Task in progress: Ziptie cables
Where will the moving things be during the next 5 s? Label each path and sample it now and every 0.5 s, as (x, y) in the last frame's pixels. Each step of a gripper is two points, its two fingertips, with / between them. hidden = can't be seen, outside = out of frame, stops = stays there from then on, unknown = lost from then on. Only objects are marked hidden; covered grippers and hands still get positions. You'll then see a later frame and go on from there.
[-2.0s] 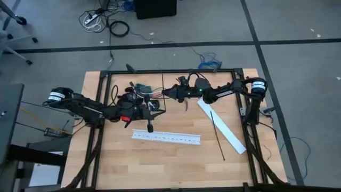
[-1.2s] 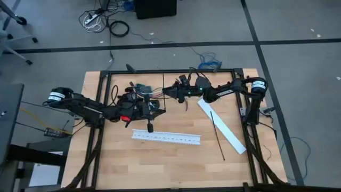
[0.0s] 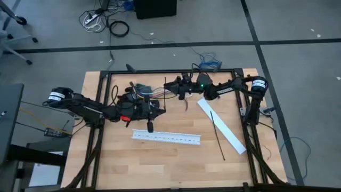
black zip tie: (165, 94) (165, 95) (164, 97) (164, 104) (164, 110) stops
left gripper: (166, 111)/(166, 110) (166, 111)/(166, 110) (166, 111)/(166, 110) (166, 114)/(166, 113) (166, 118)/(166, 116) (166, 119)/(166, 117) (164, 118)/(164, 116) stops
right gripper: (163, 86)/(163, 85) (163, 86)/(163, 85) (163, 89)/(163, 87) (162, 97)/(162, 95) (161, 102)/(161, 100) stops

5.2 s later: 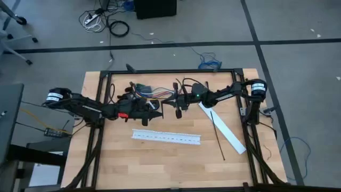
black zip tie: (163, 109) (163, 109) (163, 109) (162, 111) (162, 113) (162, 115) (162, 116) stops
right gripper: (161, 102)/(161, 101) (161, 102)/(161, 101) (161, 102)/(161, 101) (160, 106)/(160, 104) (160, 109)/(160, 107) (159, 111)/(159, 110) (159, 111)/(159, 110) (159, 112)/(159, 111) (159, 113)/(159, 112) (159, 114)/(159, 111) (159, 115)/(159, 108)

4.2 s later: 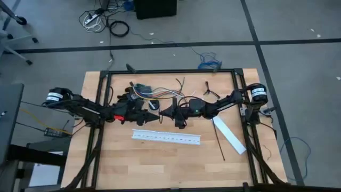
black zip tie: (161, 117) (160, 117) (160, 118) (159, 114) (154, 107) (153, 99) (160, 99) stops
left gripper: (160, 118)/(160, 117) (160, 119)/(160, 117) (160, 120)/(160, 118) (159, 117)/(159, 115) (155, 112)/(155, 110) (155, 106)/(155, 104) (161, 105)/(161, 104) (164, 105)/(164, 104) stops
right gripper: (159, 114)/(159, 113) (159, 114)/(159, 110) (160, 115)/(160, 107) (161, 115)/(161, 105) (169, 112)/(168, 102) (165, 108)/(164, 98) (163, 105)/(162, 96) (163, 105)/(162, 97) (163, 104)/(163, 98) stops

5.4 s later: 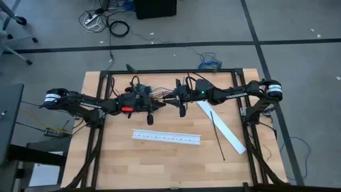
left gripper: (166, 105)/(166, 104) (166, 105)/(166, 103) (166, 103)/(166, 102) (166, 104)/(165, 102) (166, 104)/(165, 101) (166, 105)/(165, 99) (165, 104)/(163, 98) stops

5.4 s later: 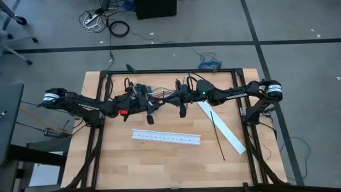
black zip tie: (164, 97) (163, 96) (165, 97) (164, 97) (164, 97) (164, 97) (159, 101) (148, 105) (145, 105) (147, 107) (149, 113)
left gripper: (165, 102)/(163, 98) (165, 102)/(163, 99) (167, 102)/(166, 100) (167, 102)/(166, 100) (166, 102)/(166, 100) (166, 102)/(166, 100) (163, 105)/(162, 103) (150, 109)/(149, 107) (145, 108)/(145, 106) (146, 107)/(146, 104) (147, 107)/(146, 102)
right gripper: (162, 100)/(162, 99) (162, 100)/(162, 99) (162, 101)/(162, 99) (162, 101)/(162, 99) (162, 100)/(162, 99) (164, 101)/(163, 96) (174, 98)/(174, 90) (179, 98)/(180, 92) (189, 100)/(189, 95) (195, 104)/(196, 100) (197, 109)/(198, 105)

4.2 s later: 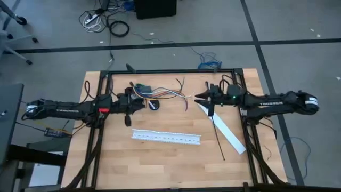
black zip tie: (145, 104) (148, 110) (150, 115) (152, 120) stops
black zip tie: (217, 136) (217, 136) (217, 136) (217, 136) (217, 136) (217, 136) (217, 136) (216, 136) (211, 130) (200, 119) (183, 104)
left gripper: (146, 107)/(145, 105) (146, 107)/(146, 103) (147, 107)/(146, 101) (147, 107)/(147, 100) (147, 106)/(147, 100) (147, 106)/(147, 99) (147, 106)/(147, 99) (147, 106)/(147, 99) (147, 105)/(146, 99) (147, 104)/(146, 99) (147, 102)/(149, 98)
right gripper: (194, 101)/(194, 96) (196, 106)/(197, 102) (198, 111)/(199, 108) (200, 118)/(202, 115) (205, 123)/(208, 119) (211, 127)/(213, 123) (214, 128)/(215, 125) (213, 128)/(214, 127) (208, 125)/(208, 124) (198, 117)/(198, 115) (181, 104)/(181, 103)

